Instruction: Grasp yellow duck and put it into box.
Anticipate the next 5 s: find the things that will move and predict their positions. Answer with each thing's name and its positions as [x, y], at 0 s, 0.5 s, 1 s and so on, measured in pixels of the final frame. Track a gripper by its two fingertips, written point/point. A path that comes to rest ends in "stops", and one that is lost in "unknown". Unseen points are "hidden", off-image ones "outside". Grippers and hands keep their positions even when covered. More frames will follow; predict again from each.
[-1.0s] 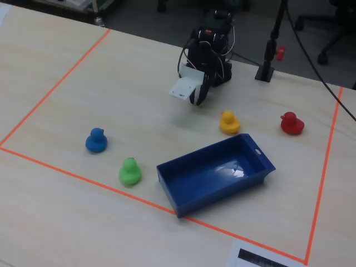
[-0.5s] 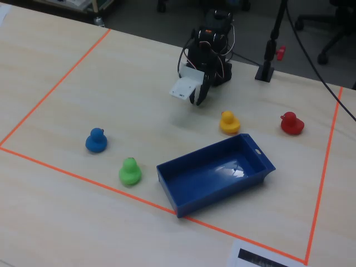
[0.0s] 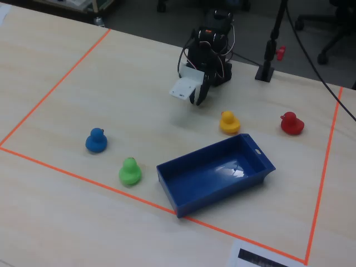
yellow rubber duck: [229, 123] [229, 123] [229, 123] [229, 123] [229, 123] [229, 123] [229, 123] [229, 122] [226, 117] [228, 113] [229, 151]
black robot gripper: [192, 103]/[197, 105] [192, 103]/[197, 105] [192, 103]/[197, 105] [192, 103]/[197, 105] [192, 103]/[197, 105] [200, 101]/[216, 106] [208, 99]/[235, 107] [213, 112]/[234, 121] [217, 112]/[225, 118] [219, 107]/[226, 113] [219, 142]/[234, 148]

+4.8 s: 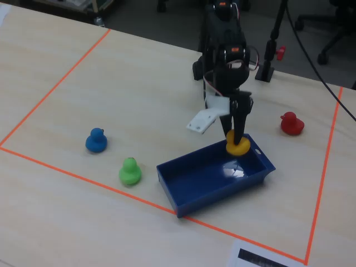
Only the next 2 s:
yellow rubber duck: [238, 144] [217, 162] [232, 164] stops
black robot gripper: [229, 139]/[236, 145] [205, 146]/[230, 154] [201, 79]/[213, 83] [191, 103]/[195, 104] [190, 102]/[193, 104]

